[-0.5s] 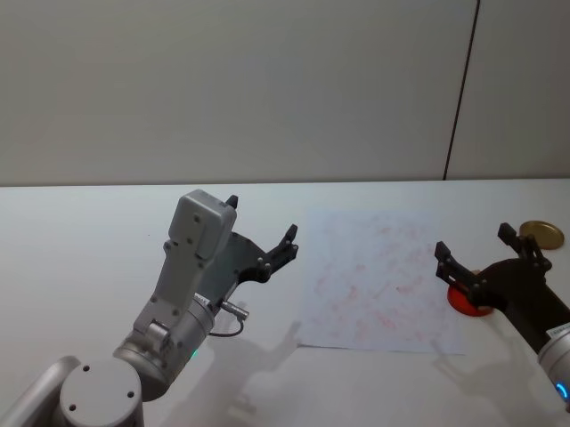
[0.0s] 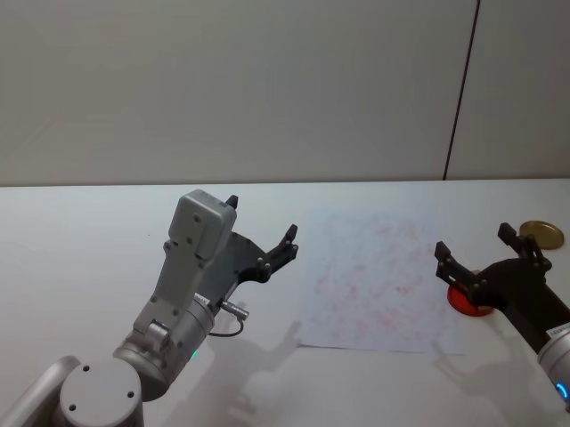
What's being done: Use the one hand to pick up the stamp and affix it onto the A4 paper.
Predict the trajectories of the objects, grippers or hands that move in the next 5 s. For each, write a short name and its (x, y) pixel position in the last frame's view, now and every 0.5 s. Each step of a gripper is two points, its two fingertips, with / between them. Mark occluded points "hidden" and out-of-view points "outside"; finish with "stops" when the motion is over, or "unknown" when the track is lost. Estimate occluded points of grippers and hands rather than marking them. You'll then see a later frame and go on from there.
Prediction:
wooden block stamp: (481, 289) (481, 289) (481, 289) (481, 289) (481, 289) (481, 289) (481, 289) (482, 284) (472, 268) (432, 254) (399, 277)
robot's right gripper: (437, 248)/(495, 229) (439, 248)/(498, 229) (453, 260)/(508, 242) (457, 275)/(511, 258) (454, 284)/(506, 269) (452, 292)/(504, 277) (461, 293)/(496, 283) (475, 290)/(487, 286) (469, 273)/(480, 270) (417, 256)/(428, 251) (366, 281)/(377, 275)

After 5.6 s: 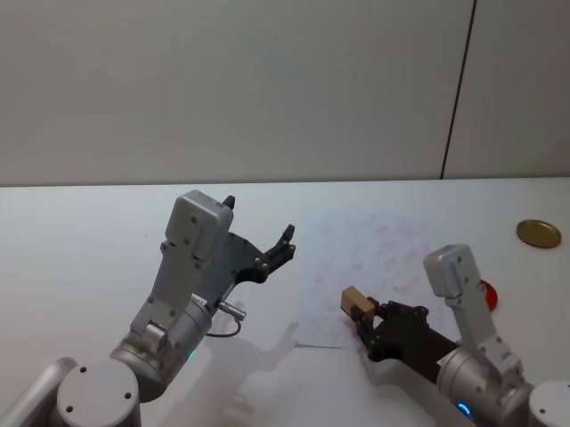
wooden block stamp: (358, 304) (359, 311) (361, 314) (362, 315) (376, 282) (413, 238) (455, 239) (479, 256) (490, 270) (489, 281) (492, 282)
robot's right gripper: (354, 312)/(364, 306) (353, 321)/(363, 314) (355, 324)/(365, 317) (358, 326)/(367, 320) (368, 285)/(378, 279) (409, 241)/(421, 236) (453, 248)/(465, 243) (478, 264)/(490, 260) (485, 276)/(496, 273) (476, 286)/(498, 280) (466, 278)/(511, 265)

